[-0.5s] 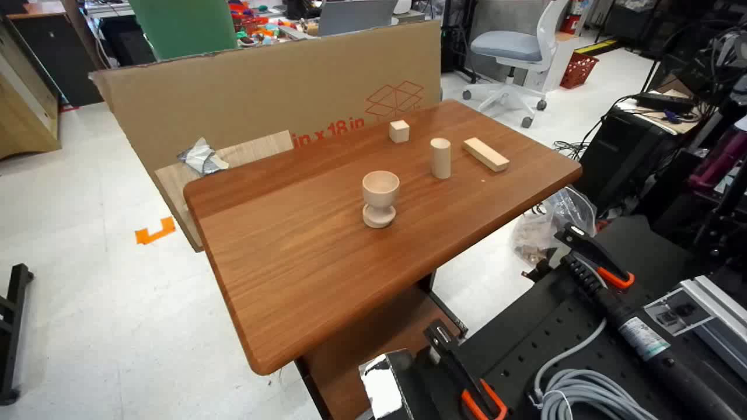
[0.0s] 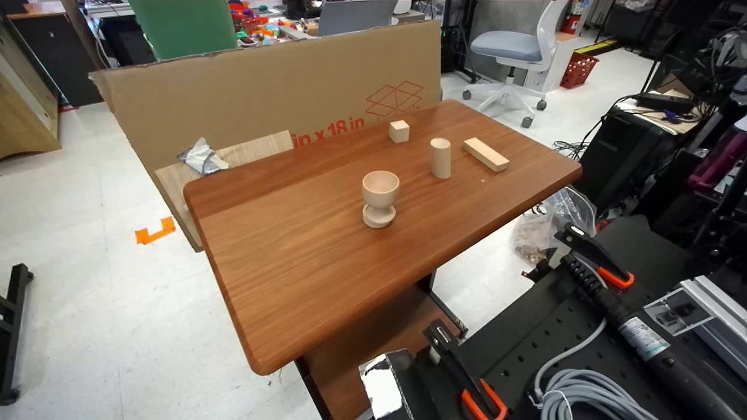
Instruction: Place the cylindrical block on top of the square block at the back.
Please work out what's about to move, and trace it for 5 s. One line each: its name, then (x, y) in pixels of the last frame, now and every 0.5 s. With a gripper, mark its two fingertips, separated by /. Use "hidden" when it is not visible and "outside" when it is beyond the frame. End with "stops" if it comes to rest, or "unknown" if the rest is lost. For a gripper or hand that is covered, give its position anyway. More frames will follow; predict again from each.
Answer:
wooden cylindrical block: (440, 159) (440, 159) (440, 159) (440, 159) (440, 159) (440, 159) (440, 159) (440, 159) (438, 141) (433, 107) (424, 86)
gripper: outside/(687, 23) outside/(685, 15) outside (555, 17)/(513, 31) (484, 74)/(445, 91) (465, 115)/(429, 134) (458, 136)/(423, 157) (453, 146)/(429, 164) (449, 151)/(437, 160) (443, 111)/(430, 120) (438, 63)/(423, 70)

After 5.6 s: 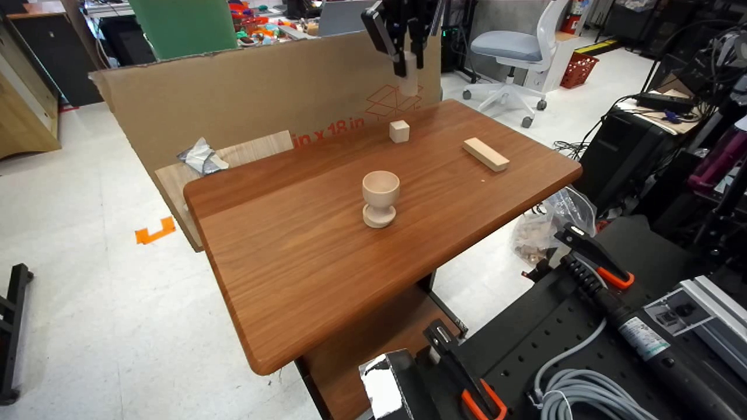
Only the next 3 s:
wooden cylindrical block: (407, 75) (400, 85) (397, 91) (396, 98) (395, 106) stops
gripper: (417, 68)/(403, 75) (411, 79)/(396, 86) (406, 86)/(392, 93) (406, 98)/(392, 106) (405, 100)/(390, 108) (409, 87)/(373, 103) (427, 52)/(381, 63)

